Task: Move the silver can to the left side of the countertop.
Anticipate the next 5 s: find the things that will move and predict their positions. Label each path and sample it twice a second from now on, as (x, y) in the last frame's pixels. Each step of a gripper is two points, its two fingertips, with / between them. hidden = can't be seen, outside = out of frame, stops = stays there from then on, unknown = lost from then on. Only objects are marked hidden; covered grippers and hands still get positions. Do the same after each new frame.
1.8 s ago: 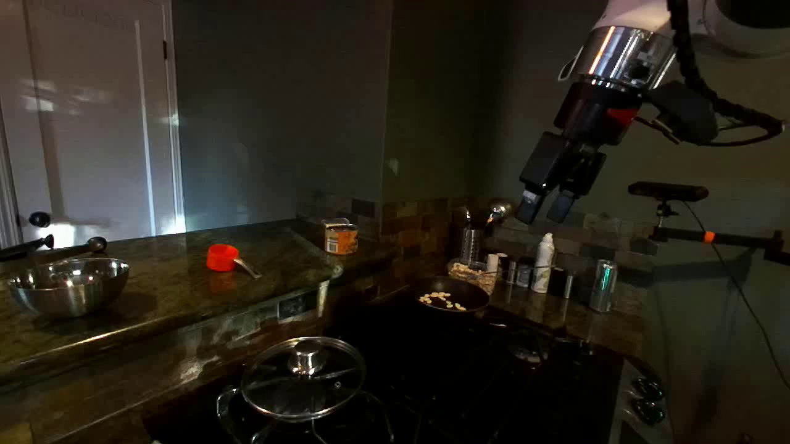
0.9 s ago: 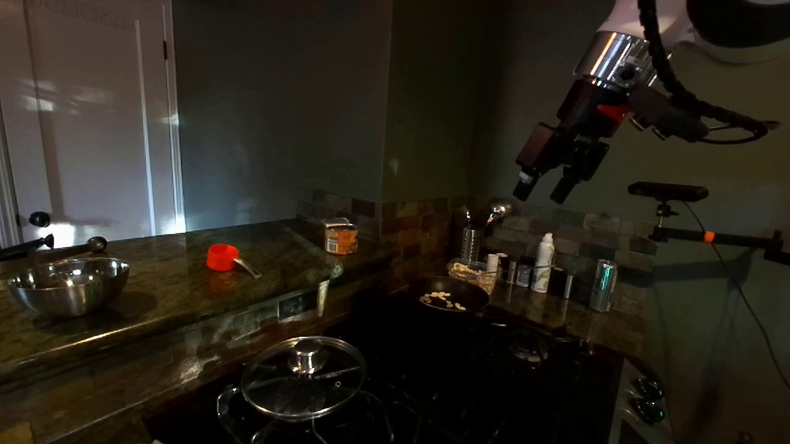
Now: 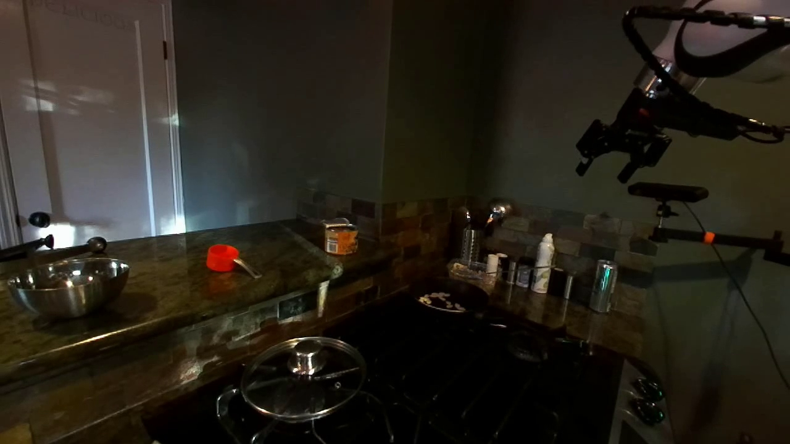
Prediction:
gripper: (619, 180)/(580, 175) (617, 181)/(576, 176) (608, 201)/(570, 198) (609, 209)/(573, 207) (590, 227)/(560, 220) (606, 256)/(577, 250) (607, 263)/(580, 255) (611, 266)/(583, 258) (611, 269)/(581, 261) (631, 261)/(599, 254) (625, 262)/(593, 257)

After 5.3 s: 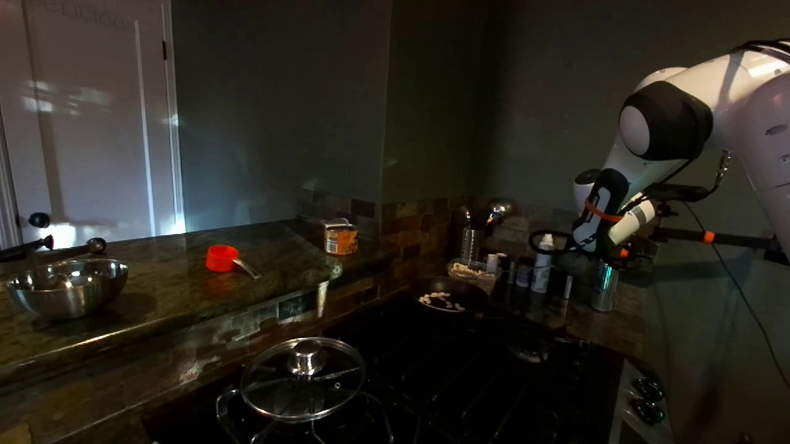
silver can: (604, 285) (604, 285) (604, 285) (604, 285) (604, 281) (601, 280) (589, 283) (578, 282) (567, 279) (556, 277) (549, 279)
gripper: (625, 265)/(593, 259) (623, 260)/(591, 254) (624, 263)/(593, 259) (624, 268)/(593, 263) (615, 271)/(596, 268) (618, 265)/(600, 264) (596, 267)/(579, 268) (574, 270)/(558, 272) (556, 262)/(542, 264) (555, 261)/(541, 262) (551, 254)/(536, 255)

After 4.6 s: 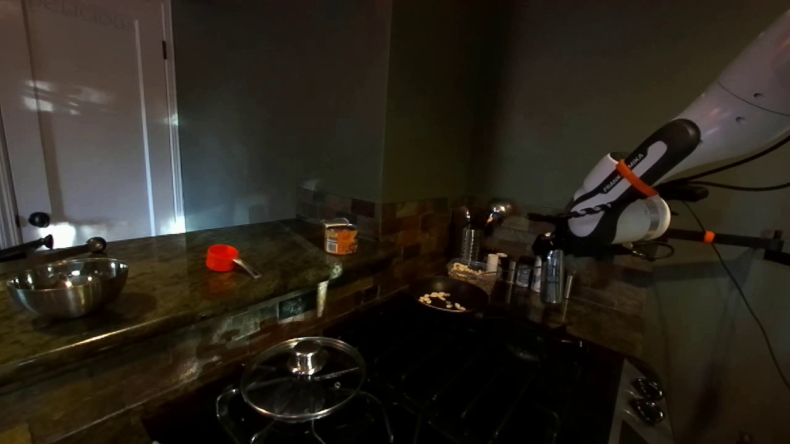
silver can: (554, 276) (547, 280) (541, 284) (512, 273) (476, 250) (468, 268) (460, 286) (449, 302) (374, 337) (312, 386) (301, 404)
gripper: (554, 260)/(540, 261) (550, 254)/(535, 255) (547, 262)/(532, 262) (527, 257)/(513, 258) (480, 234)/(468, 238) (446, 253)/(436, 259) (444, 278)/(438, 287) (437, 278)/(432, 287) (351, 298)/(350, 316) (272, 348)/(280, 379) (268, 359)/(284, 391)

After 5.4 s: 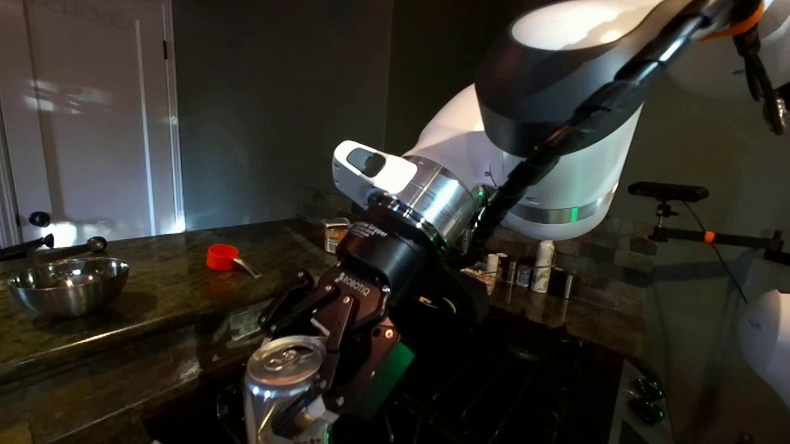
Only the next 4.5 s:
gripper: (251, 404)/(277, 443) outside outside outside outside outside outside outside outside outside

